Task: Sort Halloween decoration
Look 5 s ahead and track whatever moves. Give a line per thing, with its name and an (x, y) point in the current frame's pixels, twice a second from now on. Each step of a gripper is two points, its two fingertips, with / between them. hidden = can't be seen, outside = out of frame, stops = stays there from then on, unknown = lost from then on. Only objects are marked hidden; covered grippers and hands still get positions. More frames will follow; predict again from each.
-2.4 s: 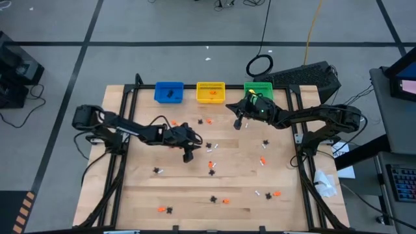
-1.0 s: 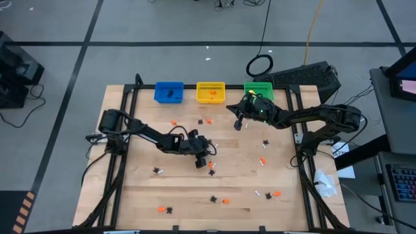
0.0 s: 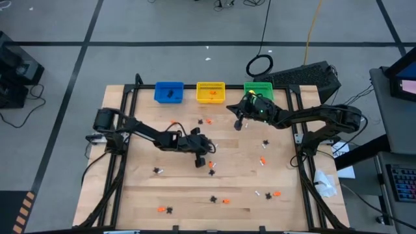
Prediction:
white toy bone: (209, 151) (221, 132) (243, 109) (254, 99) stops
robot's left gripper: (212, 148)/(212, 148) (221, 135)/(221, 135) (235, 112)/(235, 112) (236, 119)/(236, 119) (213, 124)/(213, 124) (199, 127)/(199, 127) (199, 129)/(199, 129) stops
robot's right gripper: (227, 106)/(227, 106) (236, 109)/(236, 109) (251, 108)/(251, 108) (255, 111)/(255, 111) (264, 112)/(267, 110) (274, 109)/(277, 108) (274, 107)/(278, 106) (282, 107)/(282, 107) (282, 97)/(282, 97) (283, 98)/(283, 98) (284, 101)/(284, 101)

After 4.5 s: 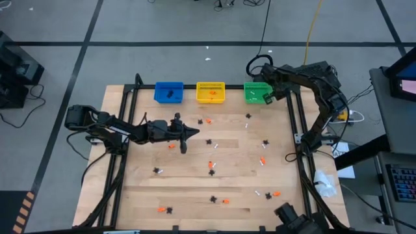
green basket: (258, 92) (258, 92) (258, 92) (258, 92) (258, 92) (258, 92) (258, 92) (258, 92) (258, 93) (255, 93) (249, 93)
robot's right gripper: (283, 98)/(283, 98) (284, 101)/(284, 101) (284, 98)/(284, 98) (288, 98)/(288, 98) (289, 108)/(289, 108) (284, 102)/(284, 102) (286, 105)/(286, 105) (283, 108)/(283, 108) (282, 101)/(282, 101) (275, 100)/(275, 100) (277, 94)/(277, 94)

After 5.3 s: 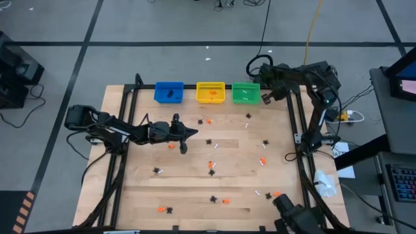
green basket: (246, 93) (244, 94) (243, 94) (240, 94) (240, 94) (239, 94) (240, 96) (240, 98) stops
white toy bone: (245, 99) (243, 99) (243, 99) (242, 99) (241, 99) (241, 99) (239, 99) (237, 98) stops
robot's left gripper: (198, 131)/(198, 131) (198, 131)/(198, 131) (194, 127)/(194, 127) (189, 126)/(189, 126) stops
robot's right gripper: (282, 100)/(282, 100) (281, 100)/(281, 100) (263, 94)/(263, 94) (257, 92)/(257, 92) (280, 102)/(280, 102) (286, 102)/(286, 102) (288, 103)/(288, 103) (287, 103)/(287, 103) (287, 104)/(287, 104) (285, 104)/(285, 104) (288, 106)/(288, 106)

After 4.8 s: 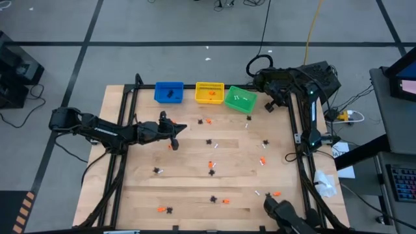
robot's right gripper: (289, 106)/(289, 106) (281, 106)/(281, 106) (286, 104)/(286, 104) (287, 108)/(287, 108) (281, 107)/(282, 107) (270, 124)/(274, 121) (262, 142)/(263, 138) (257, 142)/(257, 138) (261, 141)/(260, 137) stops

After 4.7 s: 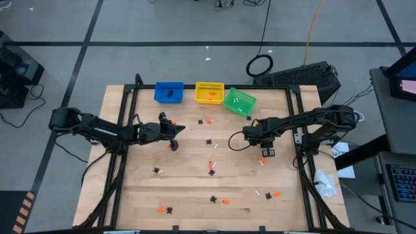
white toy bone: (235, 100) (235, 100) (235, 100) (235, 100) (235, 100) (235, 100) (239, 98) (242, 96) (242, 96) hidden hidden
robot's right gripper: (264, 143)/(263, 139) (262, 142)/(262, 140) (259, 142)/(259, 141) (249, 135)/(249, 135) (243, 105)/(243, 105) (247, 103)/(247, 103) (253, 95)/(253, 95) (252, 100)/(253, 98) (251, 96)/(251, 95) (241, 109)/(241, 109) (244, 109)/(244, 109)

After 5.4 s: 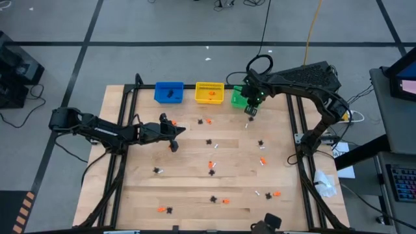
robot's right gripper: (248, 104)/(248, 104) (247, 103)/(247, 103) (247, 113)/(247, 113) (252, 105)/(252, 105) (242, 102)/(242, 102) (235, 96)/(235, 96) (238, 94)/(238, 94) (250, 92)/(250, 92) (255, 91)/(255, 91) (257, 91)/(257, 91) (251, 80)/(251, 80)

